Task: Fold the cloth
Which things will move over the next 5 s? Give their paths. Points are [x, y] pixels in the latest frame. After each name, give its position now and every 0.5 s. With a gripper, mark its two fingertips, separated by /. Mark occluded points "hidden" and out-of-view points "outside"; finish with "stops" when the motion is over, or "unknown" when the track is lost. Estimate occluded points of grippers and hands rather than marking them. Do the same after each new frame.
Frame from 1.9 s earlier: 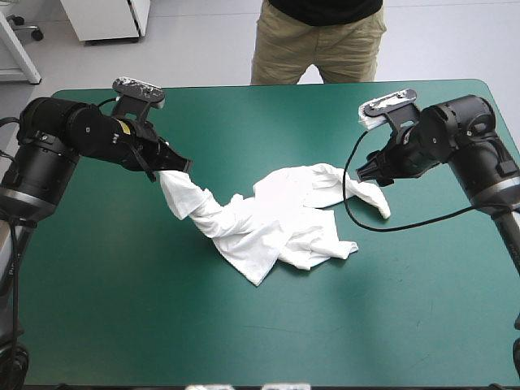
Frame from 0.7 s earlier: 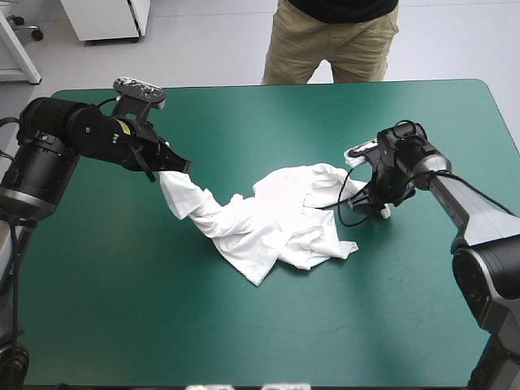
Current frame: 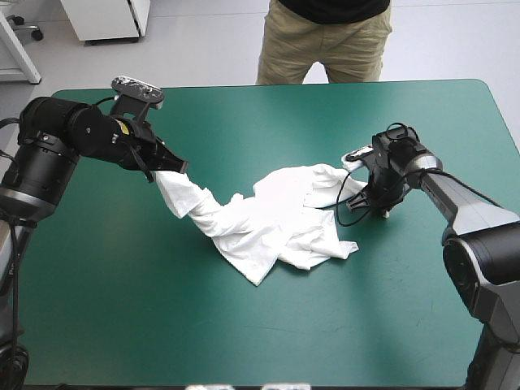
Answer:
white t-shirt: [274, 215] [258, 208] [260, 155] [250, 185] [236, 221] [244, 213] [251, 207] [253, 205] stops
left gripper: [164, 169]/[161, 172] [135, 153]/[132, 156] outside outside [23, 73]/[21, 80] [113, 106]/[111, 111] [172, 127]/[169, 129] [184, 141]/[178, 151] [192, 160]/[183, 180] [199, 188]/[188, 216] [206, 242]/[196, 268]
right gripper: [375, 206]/[378, 210] [373, 181]/[376, 185] [472, 79]/[475, 85] outside [412, 106]/[414, 113] [374, 119]/[376, 124] [358, 118]/[359, 122] [369, 117]/[372, 127] [384, 121]/[390, 141] [398, 136]/[406, 163] [412, 180]/[419, 209]

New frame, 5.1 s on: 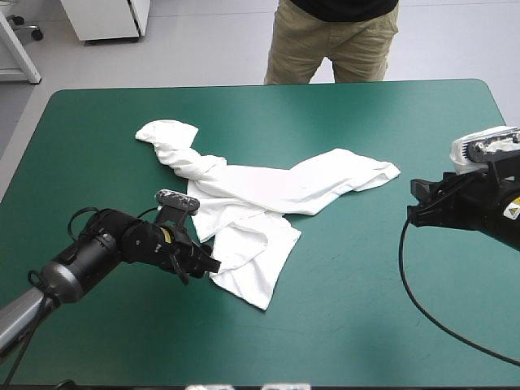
white t-shirt: [256, 203] [256, 203] [256, 203] [256, 203] [255, 204] [254, 204] [253, 204] [248, 168] [228, 102] [227, 233] [264, 222]
left gripper: [207, 249]/[197, 275] [224, 253]/[211, 277] [225, 263]/[217, 274] [219, 270]/[216, 273] [216, 271]/[212, 274] [212, 271]/[209, 275] [210, 271]/[207, 274] [151, 154]/[148, 158] outside outside outside
right gripper: [414, 185]/[420, 214] [412, 186]/[418, 214] [408, 186]/[415, 214] [398, 177]/[405, 203] [385, 164]/[393, 187] [375, 156]/[383, 174] [378, 169]/[381, 173] [376, 115]/[377, 119] [493, 6]/[496, 12] outside outside

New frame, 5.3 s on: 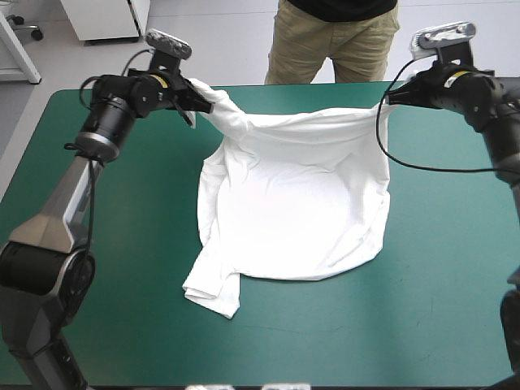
white t-shirt: [288, 199] [289, 202] [290, 204] [291, 206] [291, 206] [291, 206] [291, 206] [291, 206] [288, 199] [284, 189] [279, 178]
left gripper: [193, 87]/[190, 90] [192, 91]/[187, 104] [191, 95]/[183, 117] [181, 162]/[171, 190] [180, 239]/[169, 268] [198, 267]/[185, 293] [199, 273]/[192, 284] [194, 274]/[191, 277] [190, 254]/[187, 258] [183, 225]/[180, 228] [176, 195]/[173, 198]
right gripper: [392, 95]/[394, 99] [398, 82]/[401, 96] [403, 69]/[408, 93] [410, 109]/[418, 139] [415, 171]/[418, 202] [414, 192]/[414, 222] [413, 198]/[413, 227] [403, 220]/[409, 249] [395, 220]/[402, 244] [390, 203]/[395, 219] [384, 187]/[387, 194]

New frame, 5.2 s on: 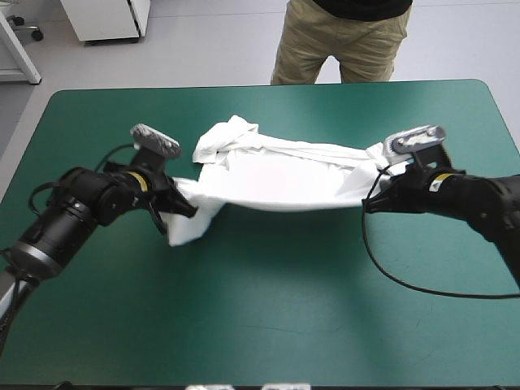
white t-shirt: [278, 175] [280, 123] [278, 144] [276, 167] [292, 207] [296, 213] stops
left gripper: [174, 184]/[171, 188] [85, 8]/[82, 14] outside outside [174, 49]/[171, 53] [202, 88]/[199, 91] [212, 99]/[203, 113] [184, 104]/[174, 131] [171, 199]/[161, 228] [186, 274]/[174, 301] [189, 266]/[181, 280]
right gripper: [383, 181]/[384, 186] [439, 61]/[441, 68] outside outside [388, 101]/[389, 106] [387, 115]/[389, 118] [390, 90]/[394, 107] [418, 61]/[422, 90] [433, 88]/[437, 120] [434, 121]/[438, 153] [432, 125]/[438, 157]

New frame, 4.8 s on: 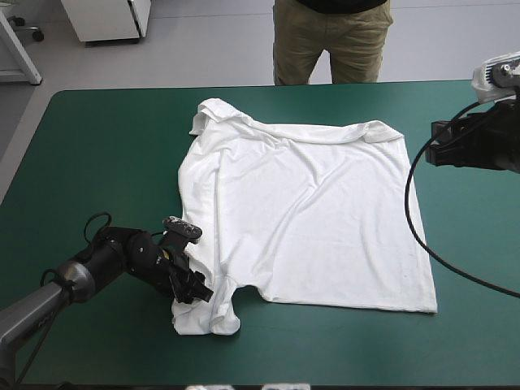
white t-shirt: [297, 218] [294, 215] [232, 218] [163, 222] [151, 223] stops
left gripper: [200, 277]/[187, 302] [173, 253]/[170, 256] [77, 243]/[75, 246] [19, 201]/[17, 204] [12, 179]/[9, 191] [17, 163]/[14, 188] [90, 167]/[88, 197] [169, 280]/[146, 306] [170, 347]/[147, 373] [177, 346]/[160, 365] [184, 339]/[175, 350]
right gripper: [433, 128]/[438, 158] [431, 123]/[437, 155] [421, 120]/[427, 152] [395, 114]/[406, 143] [389, 116]/[409, 126] [394, 122]/[425, 107] [426, 137]/[464, 122] [430, 141]/[468, 125] [422, 134]/[459, 120] [418, 132]/[455, 118] [416, 131]/[452, 116]

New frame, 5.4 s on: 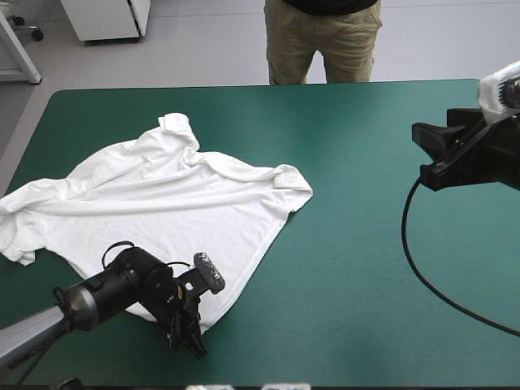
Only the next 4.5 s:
white t-shirt: [151, 221] [150, 214] [149, 208] [149, 206] [149, 206] [159, 200] [195, 167] [238, 119] [269, 109] [261, 144]
left gripper: [190, 334]/[187, 337] [188, 300]/[185, 303] [186, 265]/[182, 269] [185, 259]/[182, 262] [184, 258]/[181, 261] [169, 236]/[166, 239] [125, 141]/[122, 145] [101, 65]/[98, 70] outside outside
right gripper: [414, 130]/[449, 115] [369, 143]/[394, 145] [324, 157]/[338, 175] [301, 166]/[313, 186] [297, 190]/[300, 193] [315, 162]/[318, 165] [357, 97]/[359, 102] [371, 60]/[373, 66] outside outside

